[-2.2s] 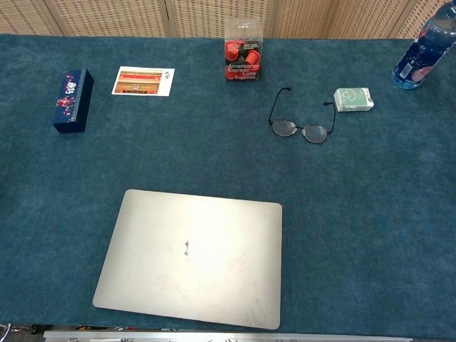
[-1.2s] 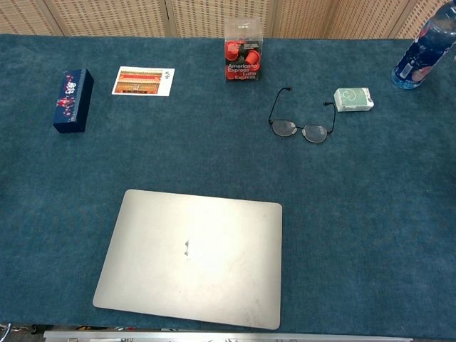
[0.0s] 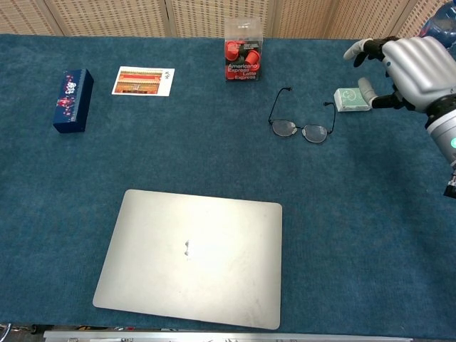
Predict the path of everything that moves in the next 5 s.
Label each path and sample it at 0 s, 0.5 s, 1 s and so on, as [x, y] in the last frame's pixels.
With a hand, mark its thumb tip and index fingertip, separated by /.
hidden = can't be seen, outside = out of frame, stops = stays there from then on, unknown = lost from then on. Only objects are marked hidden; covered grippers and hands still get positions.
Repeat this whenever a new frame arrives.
thin black-framed eyeglasses: [301, 121] [301, 121] [301, 122] [302, 123] [306, 125] [307, 125] [307, 125] [307, 125] [307, 125] [308, 126] [313, 128]
right robot hand: [362, 80]/[345, 58] [337, 85]/[319, 64] [326, 87]/[309, 67] [318, 89]/[303, 71] [314, 99]/[299, 81] [311, 107]/[295, 89] [316, 100]/[300, 79] [326, 93]/[311, 70] [318, 104]/[307, 71] [311, 111]/[301, 78] [310, 120]/[300, 89]

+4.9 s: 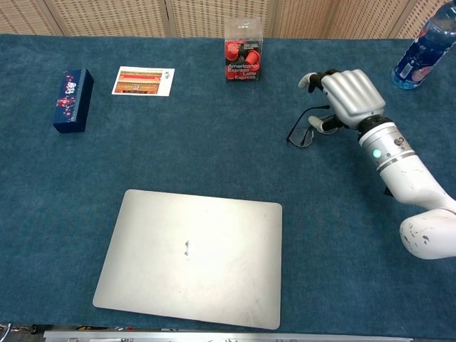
thin black-framed eyeglasses: [312, 128] [316, 131] [320, 133] stops
right robot hand: [310, 118]/[300, 87] [310, 125]/[299, 95] [312, 128]/[300, 99] [308, 106]/[295, 71] [323, 79]/[310, 37] [311, 93]/[293, 50] [308, 108]/[288, 68] [316, 110]/[297, 73] [323, 110]/[306, 74] [328, 110]/[311, 76] [328, 113]/[312, 81]

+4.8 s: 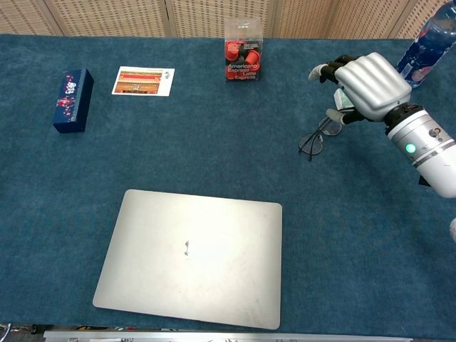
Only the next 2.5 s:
right robot hand: [327, 111]/[310, 78] [331, 116]/[314, 85] [333, 119]/[316, 89] [332, 118]/[315, 87] [333, 112]/[316, 79] [406, 97]/[391, 53]

